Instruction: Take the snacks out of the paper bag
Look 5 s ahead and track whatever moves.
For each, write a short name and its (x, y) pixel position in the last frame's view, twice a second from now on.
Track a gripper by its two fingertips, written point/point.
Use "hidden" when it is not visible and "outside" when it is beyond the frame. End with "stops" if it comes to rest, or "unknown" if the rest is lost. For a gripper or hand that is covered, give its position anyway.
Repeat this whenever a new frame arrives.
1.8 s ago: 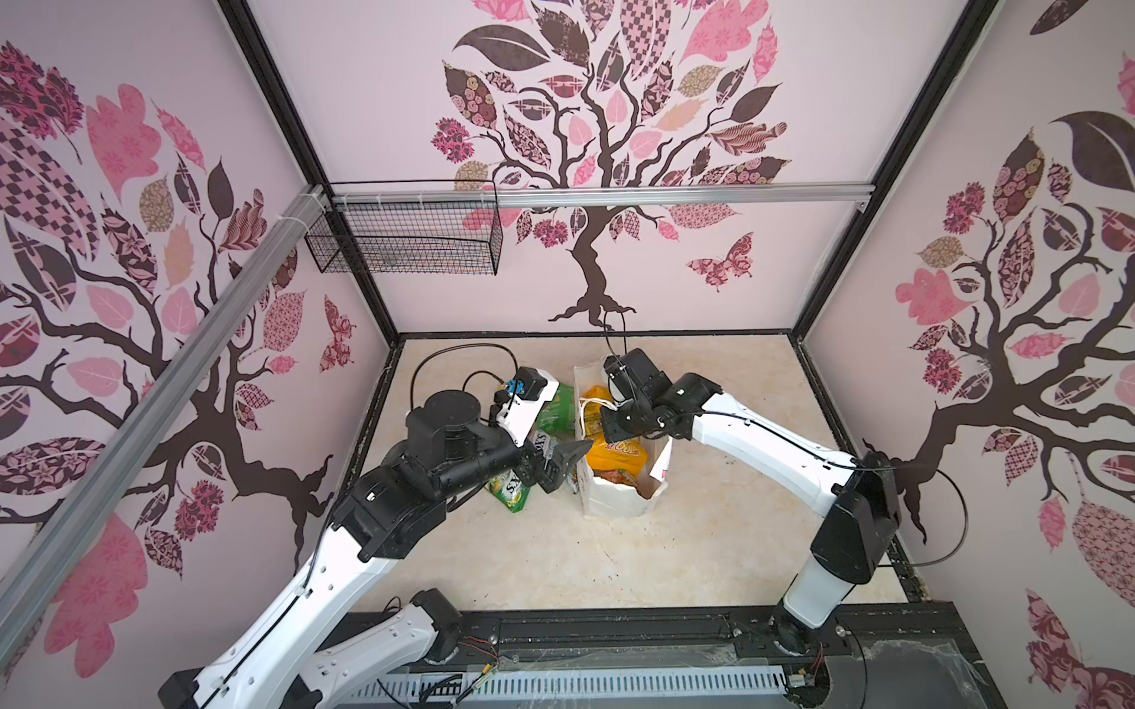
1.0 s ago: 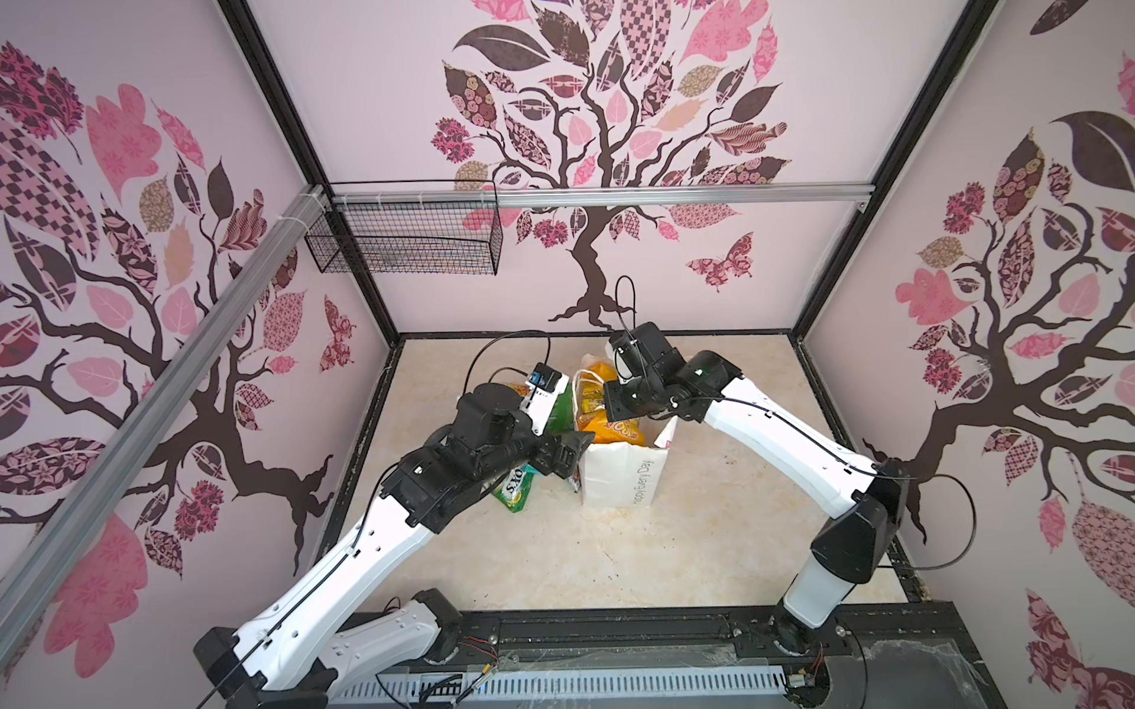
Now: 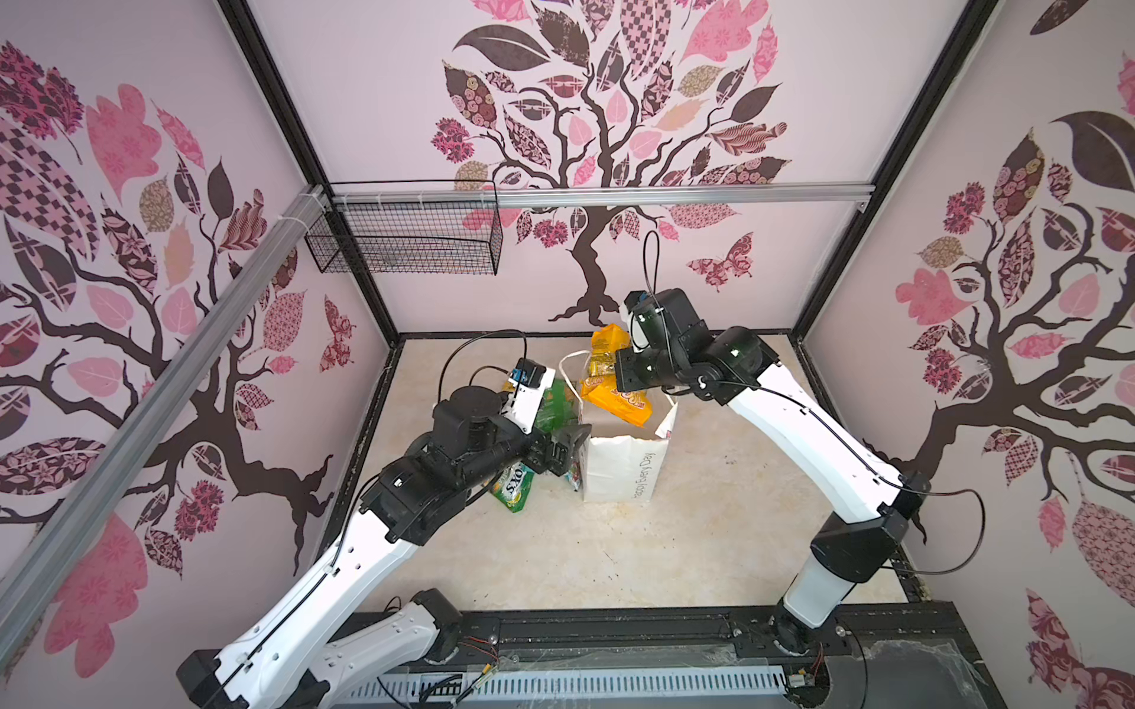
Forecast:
yellow snack pouch: (614, 376) (619, 335) (594, 337) (580, 344) (574, 339) (570, 346) (529, 380) (484, 449) (482, 486) (481, 497) (481, 504)
robot's left gripper: (545, 402)/(590, 428) (526, 381)/(572, 395) (528, 352)/(561, 342) (559, 341)/(574, 334) (562, 336)/(564, 336) (555, 340)/(557, 341) (514, 380)/(517, 381) (476, 454)/(477, 453) (474, 492)/(475, 490) (473, 508)/(473, 505) (455, 510)/(465, 483)
robot's right gripper: (619, 366)/(620, 366) (630, 327)/(631, 327) (602, 330)/(603, 330) (584, 341)/(585, 340) (578, 337)/(589, 331) (579, 343)/(619, 318) (625, 371)/(668, 344) (615, 397)/(658, 371) (614, 412)/(656, 386) stops

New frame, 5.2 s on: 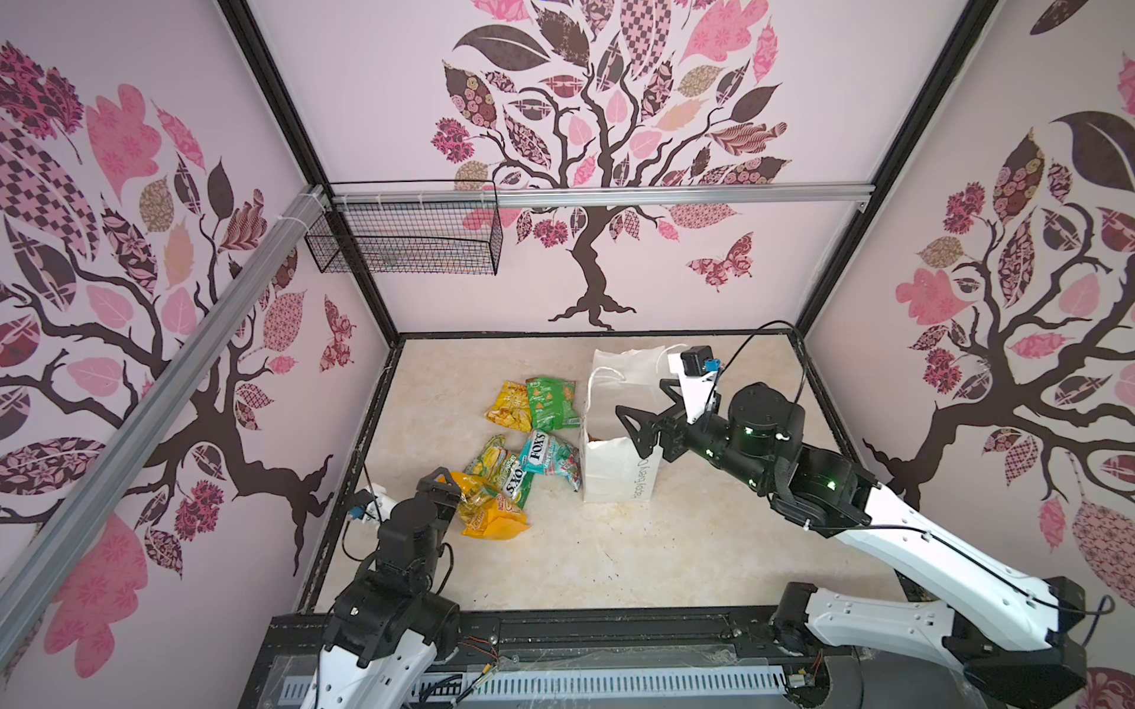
robot's left gripper: (431, 500)/(446, 469) (414, 446)/(453, 424) (512, 399)/(552, 420) (561, 431)/(592, 473) (552, 426)/(586, 468) stops
robot's right gripper: (617, 408)/(659, 383) (613, 382)/(659, 361) (612, 330)/(655, 322) (617, 347)/(639, 347) (609, 396)/(625, 394) (609, 427)/(626, 424) (606, 425)/(627, 419) (604, 429)/(626, 423) (600, 439)/(628, 429) (595, 406)/(624, 397) (606, 444)/(636, 434)

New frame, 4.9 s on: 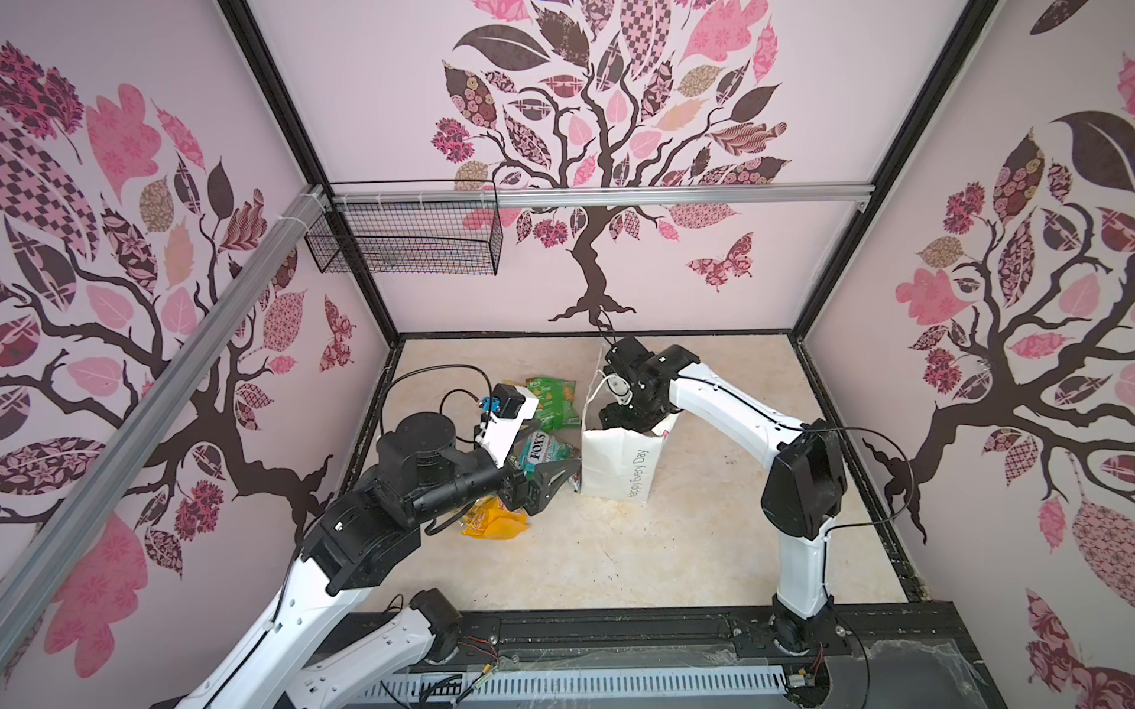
orange snack packet: hidden hidden hidden hidden hidden (610, 421) (612, 413) (610, 419) (612, 407) (618, 390) (620, 374)
robot's left gripper: (543, 424)/(579, 463) (545, 424)/(581, 462) (544, 424)/(581, 463) (544, 426)/(581, 464) (544, 426)/(581, 464) (543, 426)/(580, 464) (544, 426)/(580, 464) (561, 419)/(599, 430) (587, 427)/(615, 431) (578, 426)/(610, 430) (570, 429)/(603, 433)
robot's right gripper: (606, 440)/(635, 430) (610, 456)/(642, 444) (613, 487)/(650, 471) (616, 494)/(646, 481) (625, 475)/(635, 471) (620, 450)/(628, 447) (617, 431)/(625, 428) (611, 442)/(619, 441) (607, 426)/(616, 425) (615, 404)/(623, 404) (616, 392)/(624, 392)

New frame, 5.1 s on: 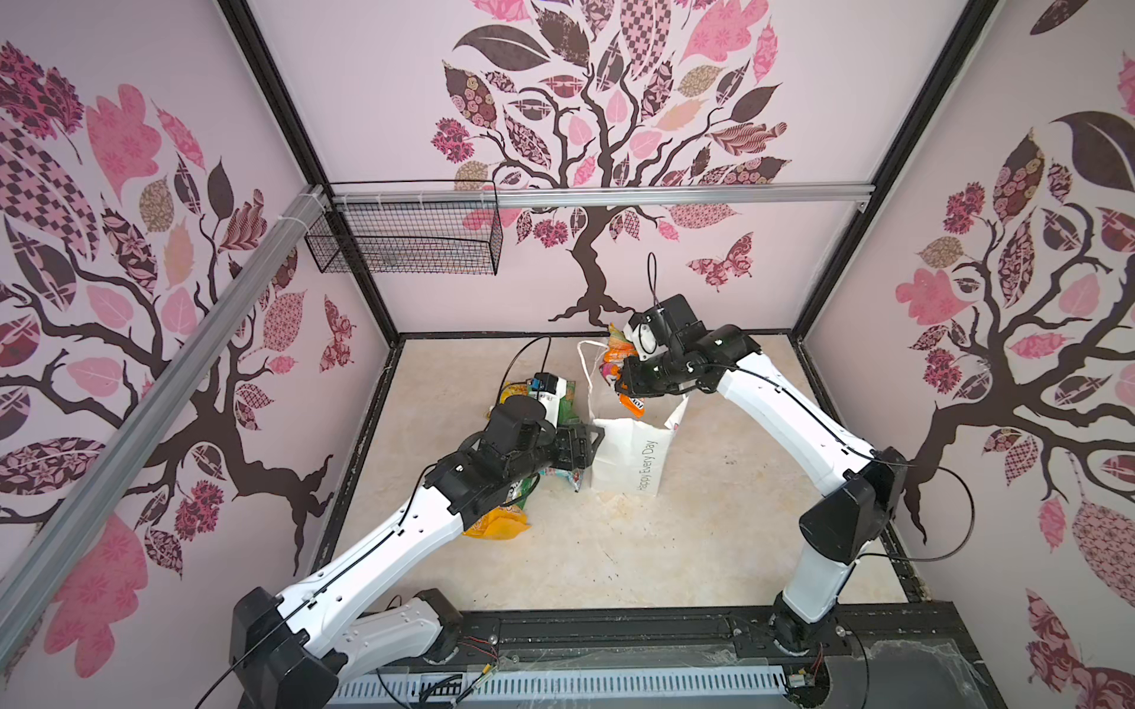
yellow snack pouch: (481, 507) (481, 507) (481, 507) (481, 507) (481, 507) (481, 507) (480, 507) (479, 507) (478, 507) (475, 513) (466, 534)
orange snack packet: (621, 370) (624, 344) (621, 335) (595, 357) (571, 378) (567, 378) (560, 381) (560, 432) (559, 482) (558, 520) (555, 521)
robot's left gripper: (569, 429)/(603, 432) (568, 427)/(602, 431) (547, 407)/(583, 409) (529, 356)/(562, 351) (550, 358)/(570, 352) (559, 357)/(563, 356) (544, 359)/(549, 359) (545, 422)/(550, 421) (555, 477)/(559, 475) (552, 491)/(557, 490) (531, 484)/(551, 481)
robot's right gripper: (616, 387)/(625, 387) (618, 362)/(627, 361) (620, 344)/(628, 344) (590, 371)/(599, 367) (562, 404)/(570, 398) (556, 413)/(574, 397) (571, 407)/(608, 368) (655, 397)/(698, 369) (661, 397)/(706, 383) (653, 403)/(698, 390) (654, 402)/(700, 390)

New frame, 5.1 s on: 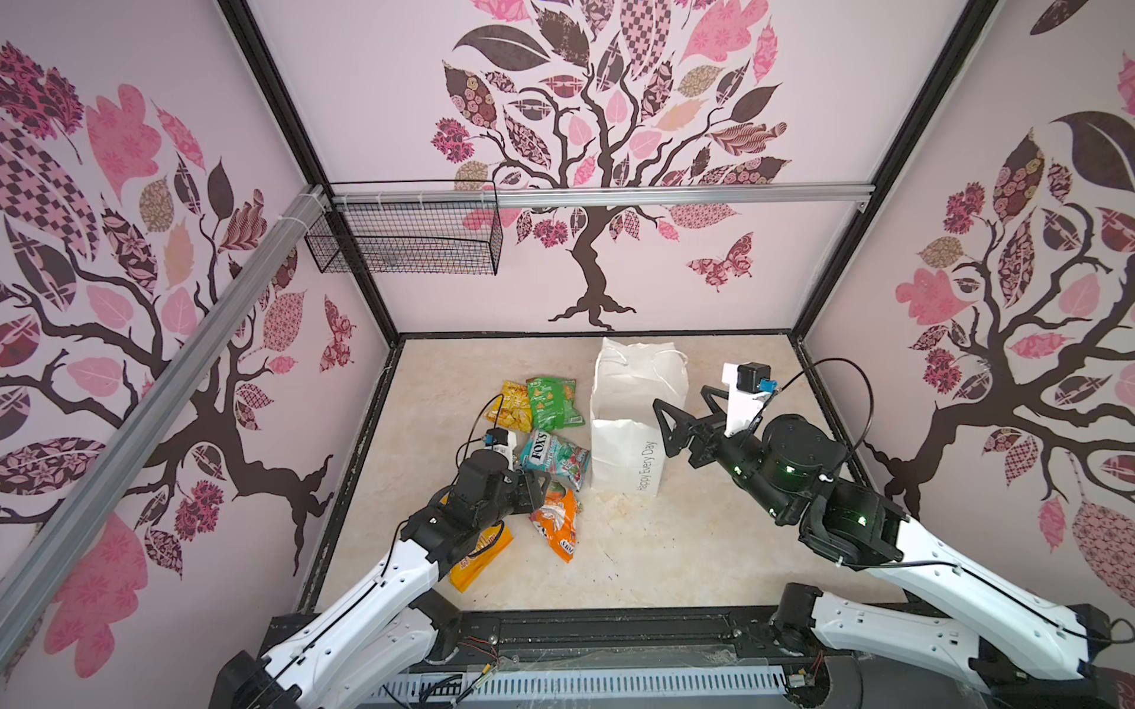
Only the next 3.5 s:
robot's left gripper: (529, 479)/(550, 476) (460, 424)/(501, 423) (391, 421)/(445, 409) (401, 435)/(450, 424) (418, 435)/(465, 427) (433, 432)/(476, 427) stops
robot's right gripper: (655, 401)/(701, 389) (715, 362)/(766, 370) (759, 402)/(801, 427) (745, 430)/(788, 446) (734, 424)/(777, 433) stops

